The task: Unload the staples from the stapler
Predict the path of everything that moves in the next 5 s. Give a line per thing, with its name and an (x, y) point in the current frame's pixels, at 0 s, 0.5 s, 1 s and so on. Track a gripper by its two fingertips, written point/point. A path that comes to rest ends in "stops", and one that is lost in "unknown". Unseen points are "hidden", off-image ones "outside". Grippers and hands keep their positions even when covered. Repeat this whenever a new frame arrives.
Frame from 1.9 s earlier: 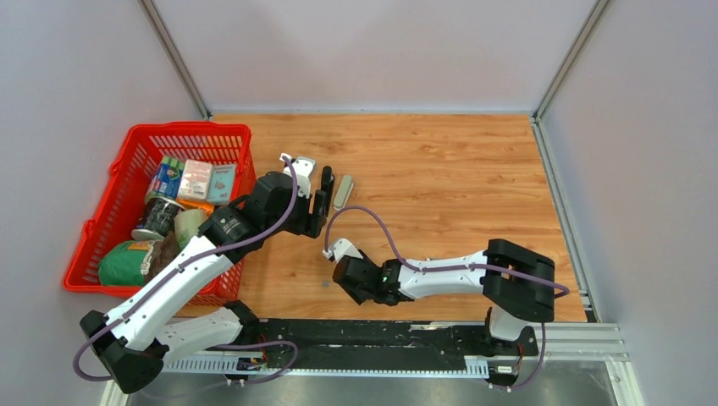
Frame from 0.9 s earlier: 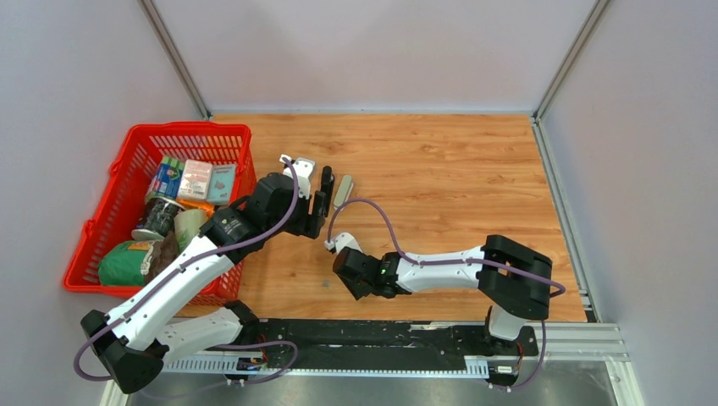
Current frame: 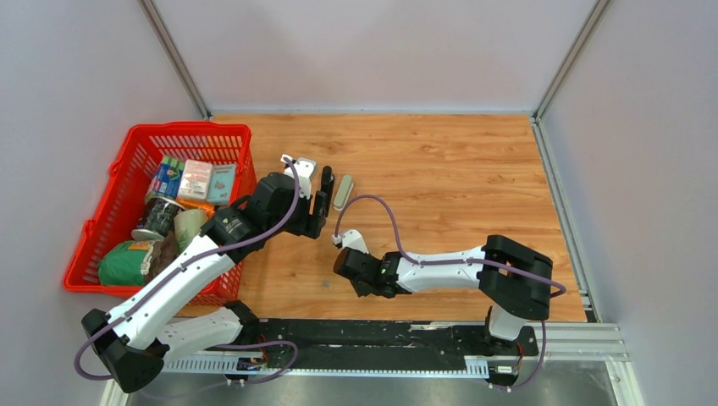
robot's left gripper: (300, 213)/(324, 221) (300, 213)/(324, 221) (303, 215)/(327, 223) (310, 217)/(333, 226) (312, 219)/(334, 229) (311, 220)/(334, 229) (311, 220)/(334, 229) (311, 220)/(333, 229) (296, 217)/(319, 225) (263, 210)/(290, 217) (257, 218)/(283, 225)
robot's right gripper: (357, 284)/(362, 281) (369, 285)/(372, 283) (409, 261)/(413, 260) (437, 256)/(441, 256) (442, 259)/(446, 259) (437, 259)/(441, 259) (435, 258)/(442, 258) (422, 255)/(433, 255) (367, 266)/(384, 256) (337, 288)/(347, 265) (333, 297)/(333, 272)

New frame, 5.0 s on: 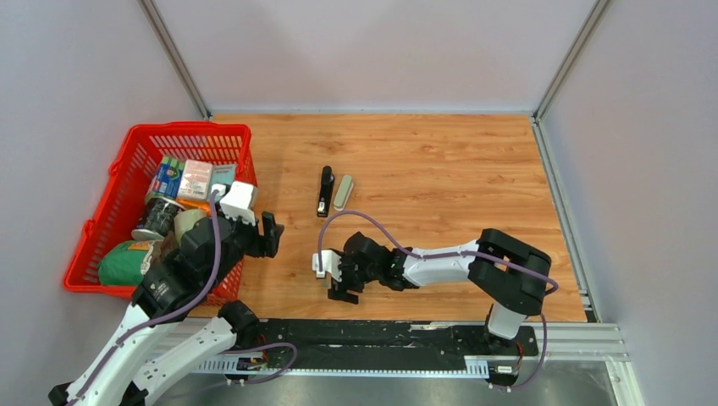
robot's right gripper: (333, 297)/(333, 272) (324, 293)/(323, 273) (323, 288)/(323, 275) (323, 287)/(323, 279) (325, 284)/(325, 281) (343, 251)/(345, 249) (412, 240)/(414, 238) (433, 251)/(436, 252) (441, 262)/(444, 262) stops

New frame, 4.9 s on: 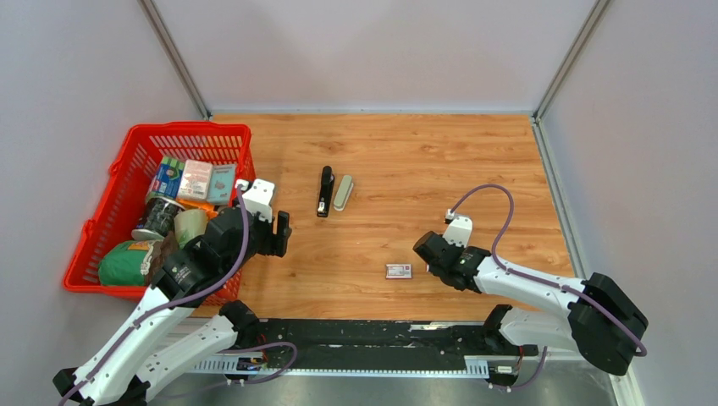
robot's left gripper: (265, 221)/(291, 229) (265, 221)/(291, 229) (266, 221)/(292, 229) (287, 228)/(311, 237) (316, 231)/(337, 238) (326, 231)/(346, 238) (330, 231)/(350, 238) (330, 232)/(350, 238) (330, 233)/(350, 239) (330, 236)/(350, 243) (340, 257)/(357, 264)
robot's right gripper: (439, 262)/(442, 262) (437, 262)/(442, 263) (436, 262)/(445, 264) (438, 249)/(452, 252) (453, 251)/(464, 254) (447, 257)/(455, 260) (448, 260)/(456, 262) (449, 262)/(455, 264) (448, 263)/(451, 264) (448, 264)/(448, 264) (443, 266)/(443, 266)

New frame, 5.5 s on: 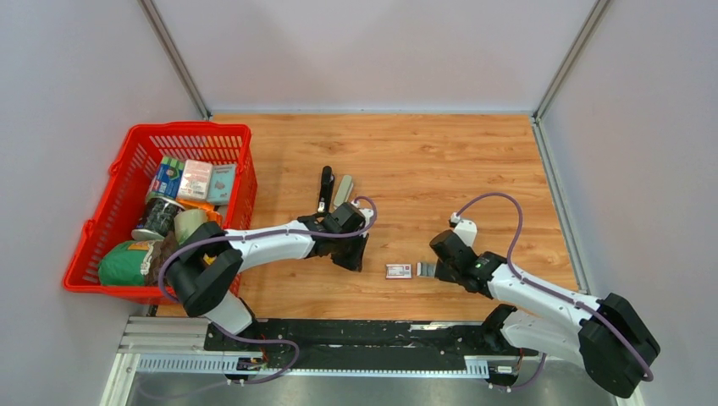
inner tray of grey staples: (430, 269) (425, 270) (422, 271) (420, 273) (418, 272) (412, 271) (407, 270) hidden hidden (400, 275) (399, 275)
robot's left gripper: (360, 269)/(360, 270) (367, 272)/(367, 272) (372, 271)/(372, 271) (373, 273)/(373, 273) (378, 274)/(378, 274) stops
robot's right gripper: (440, 269)/(440, 269) (435, 268)/(435, 268) (432, 270)/(432, 270) (431, 272)/(431, 272) (429, 271)/(429, 271) (420, 269)/(420, 269) (411, 269)/(411, 269) (403, 270)/(403, 270) (410, 274)/(414, 274) (417, 273)/(419, 273) (413, 274)/(413, 274)

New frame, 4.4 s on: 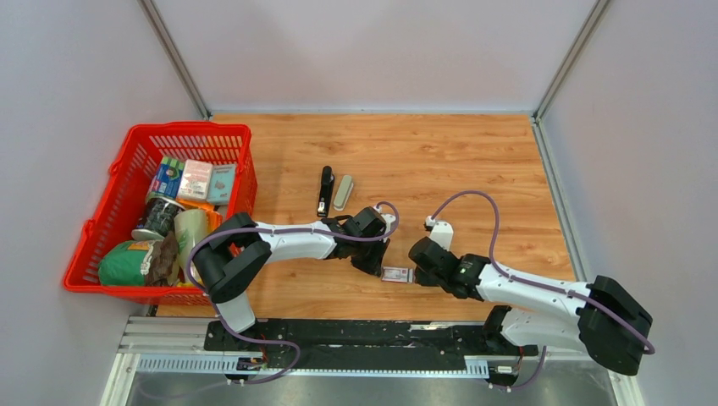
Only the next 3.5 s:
robot's left gripper: (379, 275)/(379, 275) (380, 275)/(380, 275) (380, 276)/(380, 276) (379, 275)/(379, 275) (366, 252)/(374, 256) (342, 230)/(365, 242) (322, 217)/(349, 228) (310, 197)/(339, 209)
robot's right gripper: (416, 273)/(420, 273) (415, 274)/(415, 274) (406, 273)/(406, 273) (409, 273)/(411, 273) (408, 252)/(424, 252) (399, 233)/(434, 230) (400, 208)/(437, 205) (407, 187)/(446, 186)

